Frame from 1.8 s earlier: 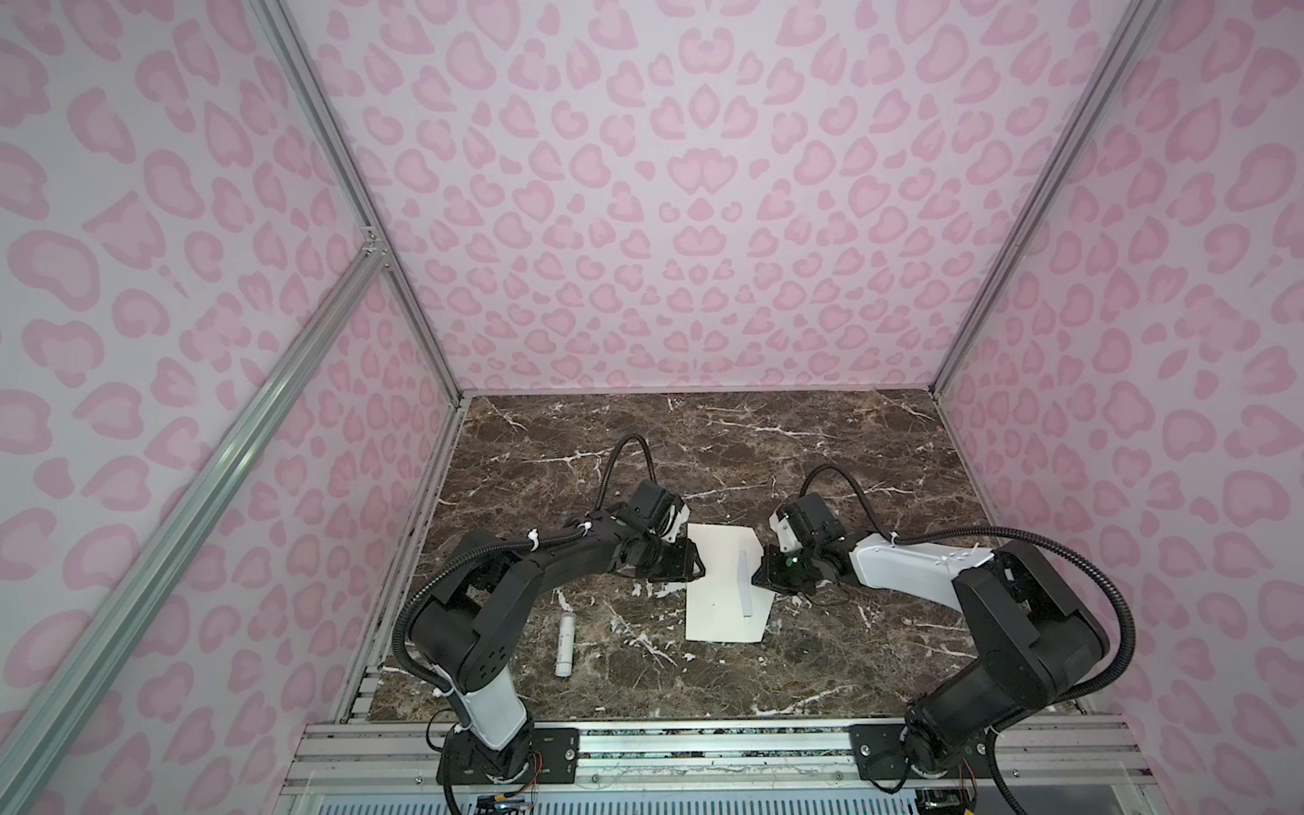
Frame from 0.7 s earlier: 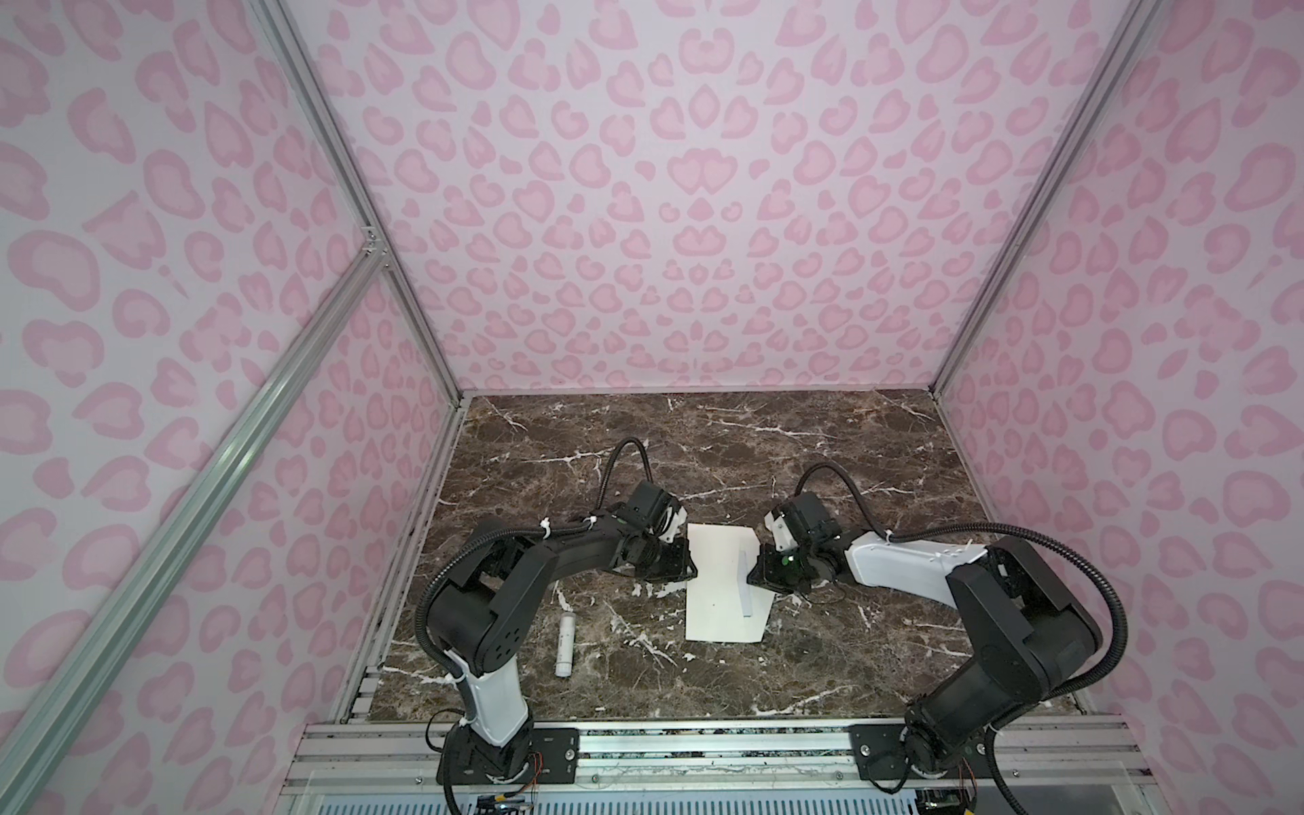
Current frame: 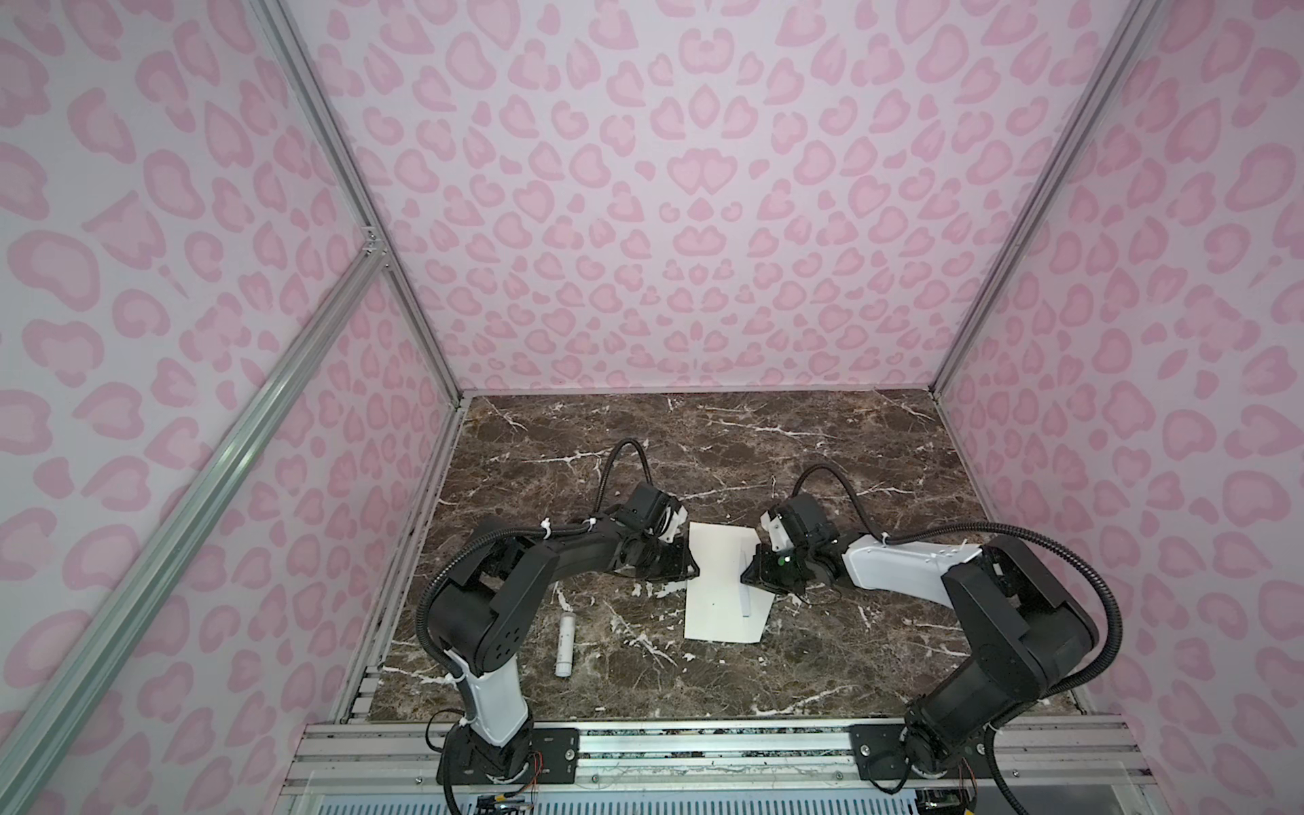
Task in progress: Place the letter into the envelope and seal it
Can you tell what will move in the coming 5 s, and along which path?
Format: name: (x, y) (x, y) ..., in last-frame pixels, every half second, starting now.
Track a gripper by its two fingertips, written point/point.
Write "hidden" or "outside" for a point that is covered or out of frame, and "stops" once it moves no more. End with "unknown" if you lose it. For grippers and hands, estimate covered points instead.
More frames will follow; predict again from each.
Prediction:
white glue stick: (564, 648) (564, 648) (564, 648) (564, 648) (564, 648) (564, 648) (564, 648) (567, 647) (578, 644) (590, 641) (599, 640)
robot's left gripper: (691, 576)/(699, 575) (691, 575)/(699, 574) (692, 575)/(700, 574) (692, 575)/(700, 574) (674, 556)/(700, 554) (614, 553)/(647, 551) (551, 616)/(591, 607) (555, 639)/(586, 630) (571, 640)/(584, 636) (582, 641)/(598, 637) (591, 648)/(607, 644)
robot's right gripper: (741, 580)/(746, 582) (737, 580)/(744, 583) (734, 580)/(742, 583) (734, 570)/(745, 575) (752, 548)/(768, 552) (756, 553)/(772, 556) (737, 572)/(753, 570) stops

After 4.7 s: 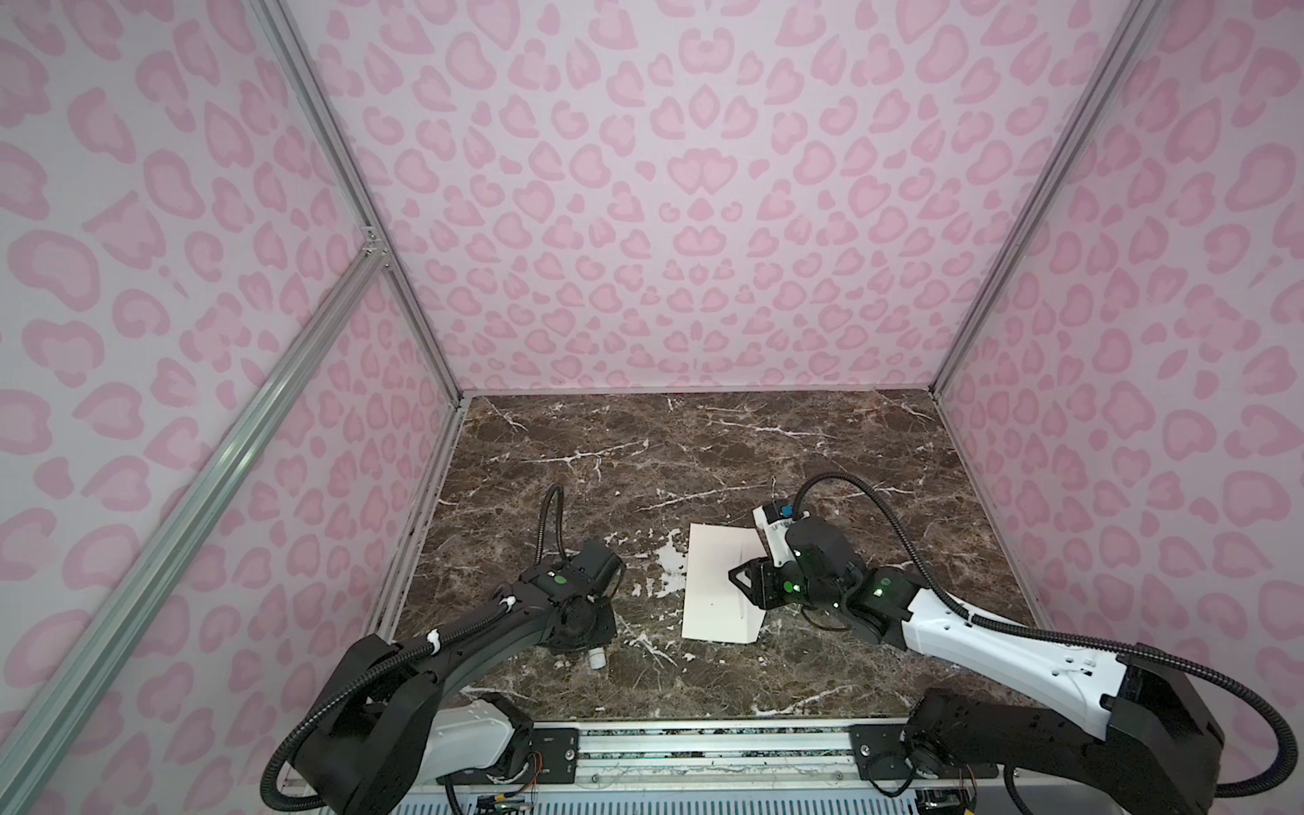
white glue stick: (595, 640) (600, 641) (601, 643) (645, 564) (713, 523) (732, 522) (739, 527) stops
translucent glue cap: hidden hidden hidden (660, 522) (717, 500) (739, 500) (748, 506) (756, 511) stops
robot's left gripper: (588, 644)/(603, 639) (590, 650)/(606, 646) (592, 650)/(605, 647) (645, 560)/(657, 560) (719, 519)/(729, 524) (747, 521)/(757, 529) stops
robot's right gripper: (730, 575)/(745, 572) (734, 572)/(749, 570) (739, 568)/(753, 566) (746, 536)/(759, 534) (754, 503)/(770, 499) (746, 507)/(769, 502) stops

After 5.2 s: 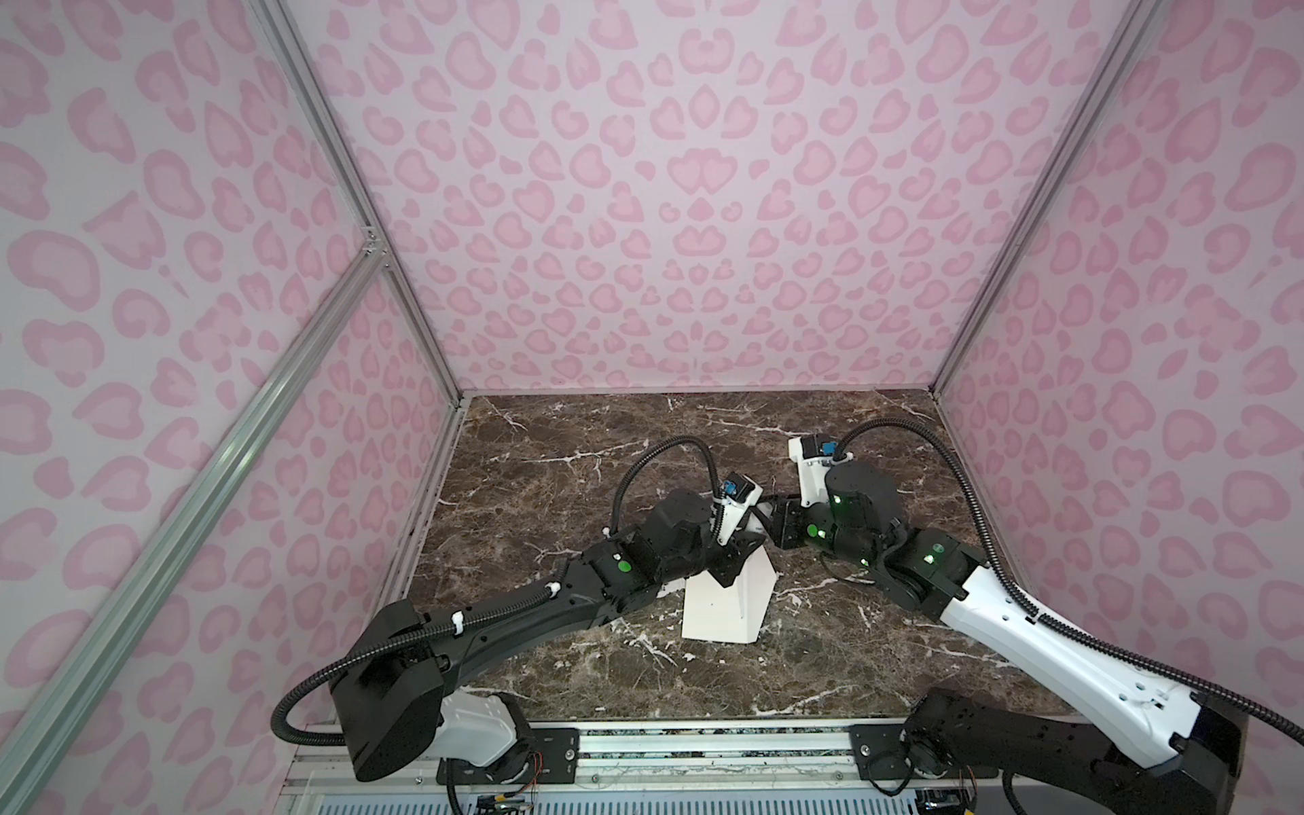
white glue stick: (748, 532) (745, 534) (733, 546) (724, 537) (719, 533) (719, 532) (718, 532) (717, 532) (716, 524) (714, 517) (721, 511)
translucent glue cap: (762, 509) (768, 503) (786, 483) (807, 524) (804, 542) stops
robot's left gripper: (752, 529)/(762, 538) (750, 530)/(761, 539) (735, 544)/(745, 553) (727, 533)/(738, 543) (721, 530)/(732, 539) (720, 530)/(731, 539) (720, 530)/(731, 539) (718, 529)/(729, 538) (716, 531)/(727, 540) (711, 517)/(722, 524) (723, 502)/(733, 509)
robot's right gripper: (751, 501)/(761, 501) (752, 498)/(762, 497) (781, 476)/(791, 476) (806, 522)/(815, 522) (799, 534)/(809, 534) (801, 539)/(810, 538) (801, 541)/(813, 540) (800, 541)/(815, 541) (793, 528)/(819, 528) (802, 508)/(828, 506) (777, 560)/(793, 550)

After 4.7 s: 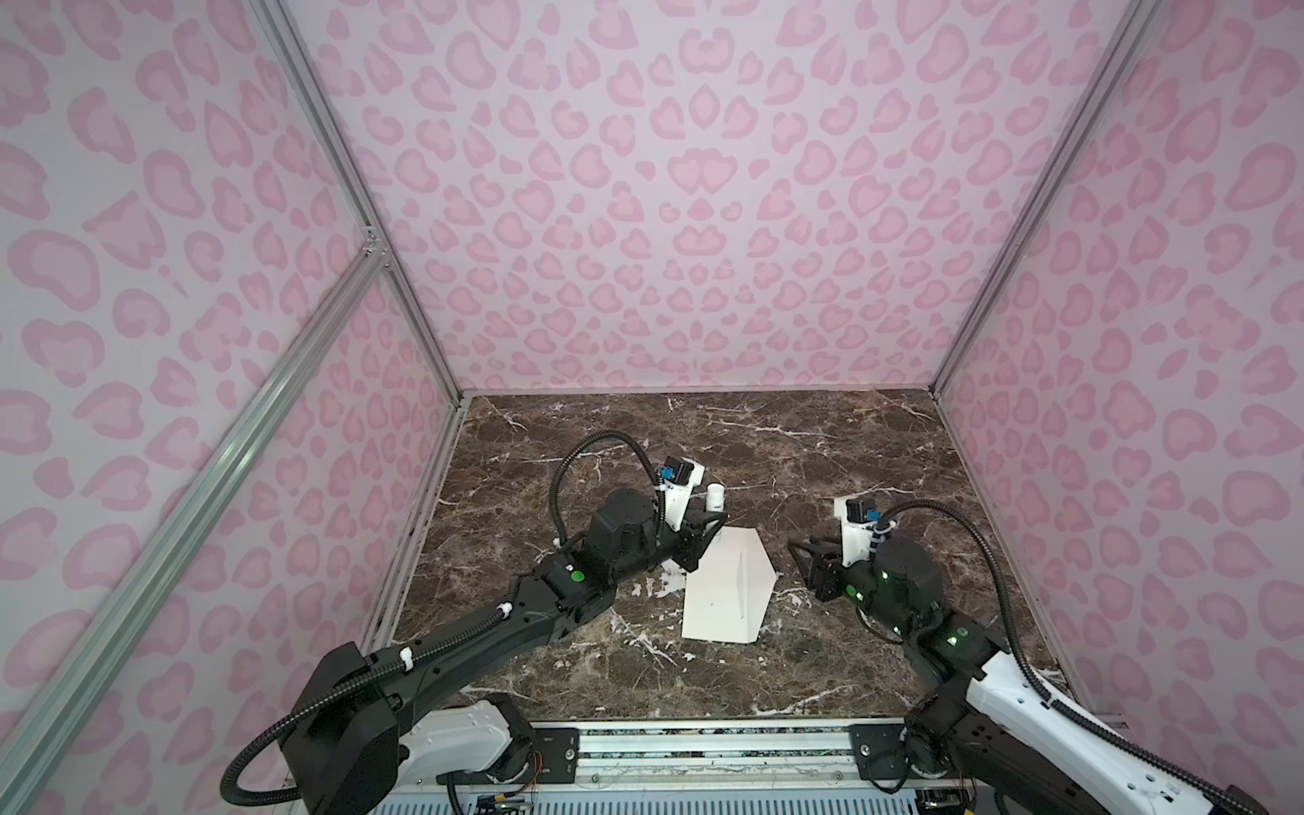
robot's right gripper: (789, 543)/(809, 538) (760, 572)/(774, 559) (736, 564)/(751, 548) (722, 553)/(731, 541) (722, 546)/(728, 539) (720, 536)/(730, 530) (720, 533)/(731, 528) (716, 541)/(734, 530) (726, 548)/(745, 535) (697, 540)/(716, 526) (702, 526)/(718, 516)

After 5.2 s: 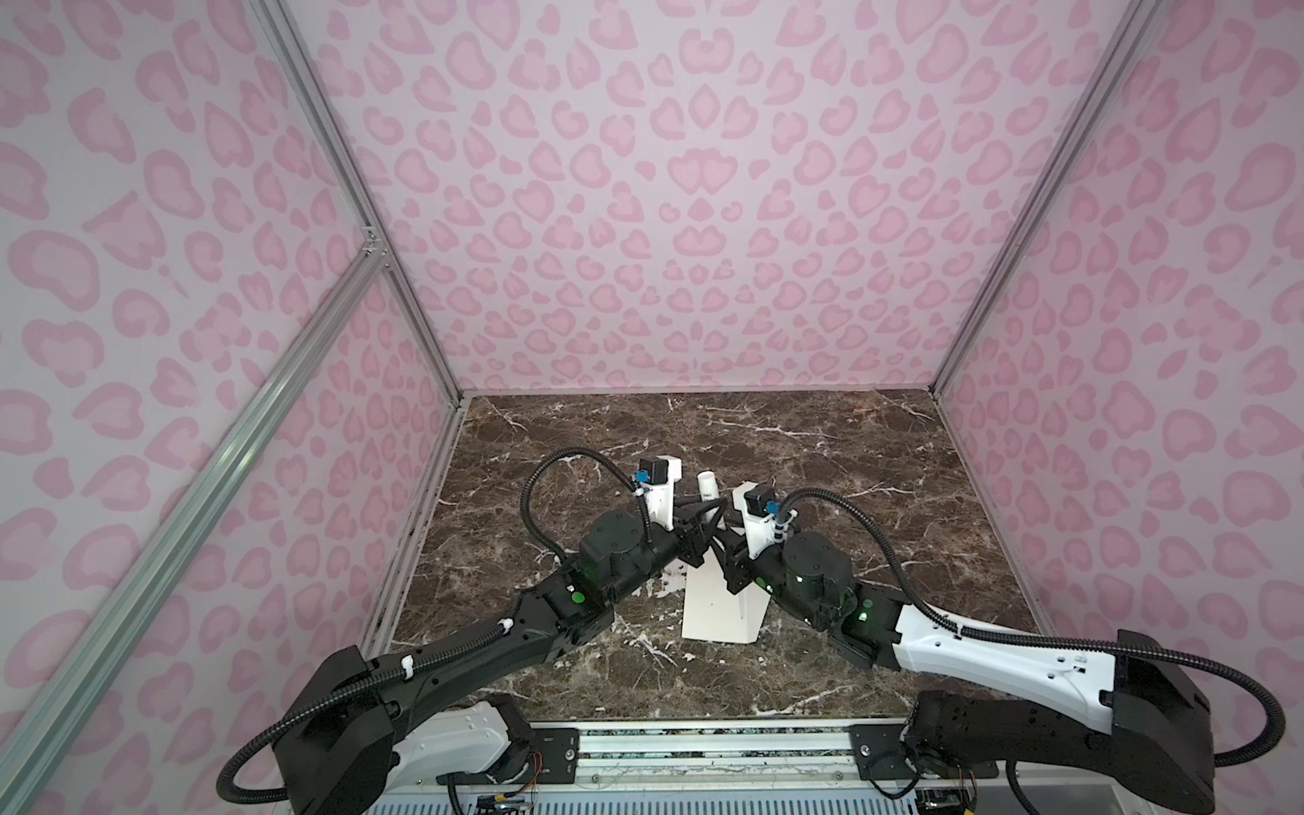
white glue stick: (711, 503) (718, 508) (702, 507) (674, 493) (683, 495) (689, 495) (690, 493) (695, 493) (704, 495) (709, 514) (697, 513)
robot's left gripper: (716, 498)/(727, 502) (722, 502)/(730, 507) (726, 525)/(730, 533) (680, 488)/(690, 492) (685, 488)/(696, 491) (691, 489)/(702, 492) (693, 488)/(704, 491) (699, 489)/(710, 492) (708, 490)/(716, 496) (722, 521)/(725, 530) (700, 502)/(707, 509)
robot's right gripper: (704, 524)/(715, 517) (708, 532)/(716, 525) (712, 555)/(716, 547) (709, 558)/(733, 534) (686, 541)/(717, 519) (683, 521)/(705, 507) (685, 518)/(701, 508) (691, 515)/(704, 507) (701, 517)/(712, 508) (711, 549)/(715, 539) (711, 555)/(727, 529)

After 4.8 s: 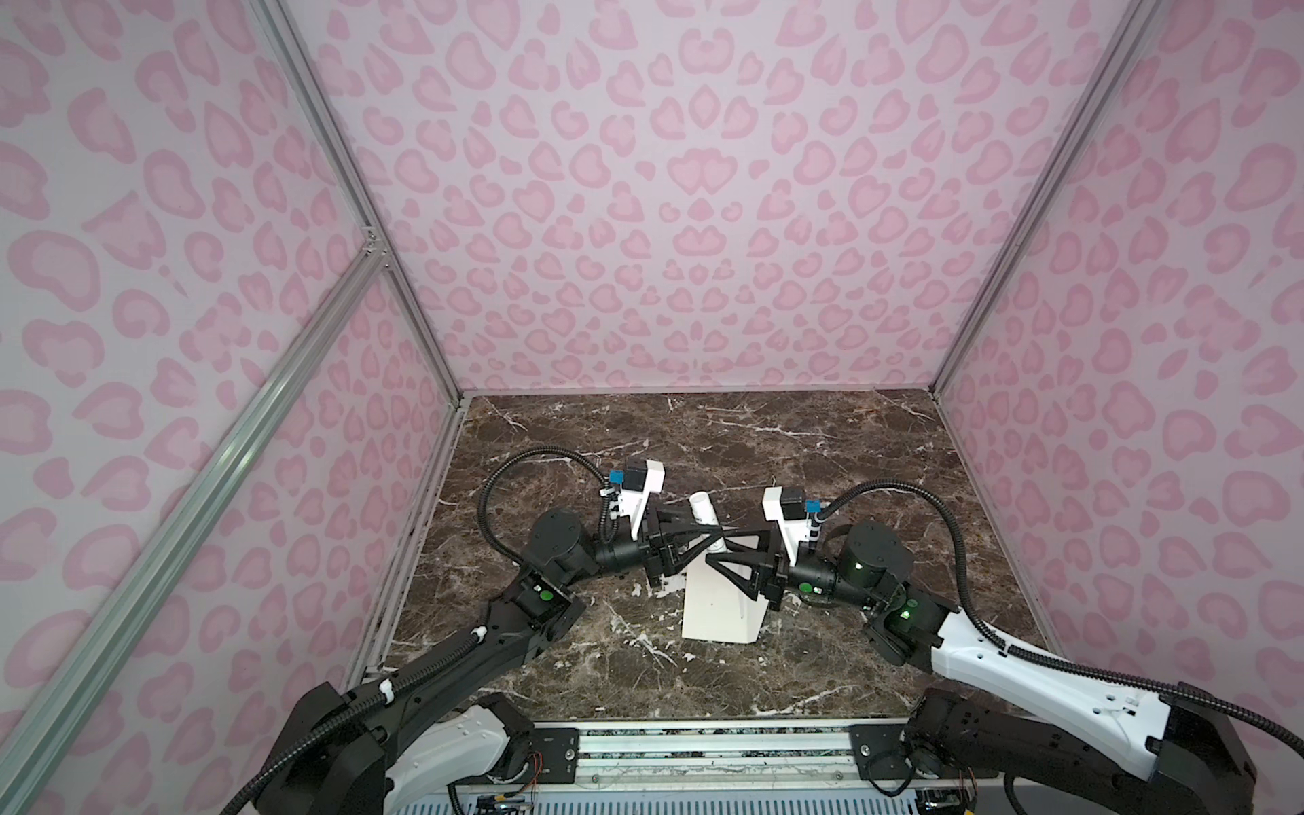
white glue stick: (709, 522) (680, 501) (678, 497) (683, 497) (684, 499) (690, 498) (694, 520) (701, 530) (685, 503) (697, 497) (699, 495)
robot's left gripper: (718, 522)/(721, 531) (676, 488)/(686, 492) (682, 491)/(693, 494) (686, 492)/(697, 494) (689, 494)/(699, 496) (692, 493)/(703, 496) (698, 514)/(705, 522) (709, 528)/(713, 537) (691, 498)/(699, 504) (701, 493)/(711, 496) (704, 492)/(713, 495)
robot's right gripper: (708, 555)/(714, 536) (699, 573)/(723, 543) (685, 540)/(714, 515) (681, 528)/(704, 511) (685, 521)/(700, 510) (689, 521)/(701, 512) (697, 544)/(704, 532) (705, 559)/(708, 547) (705, 570)/(723, 543) (697, 538)/(726, 514) (695, 520)/(713, 507)

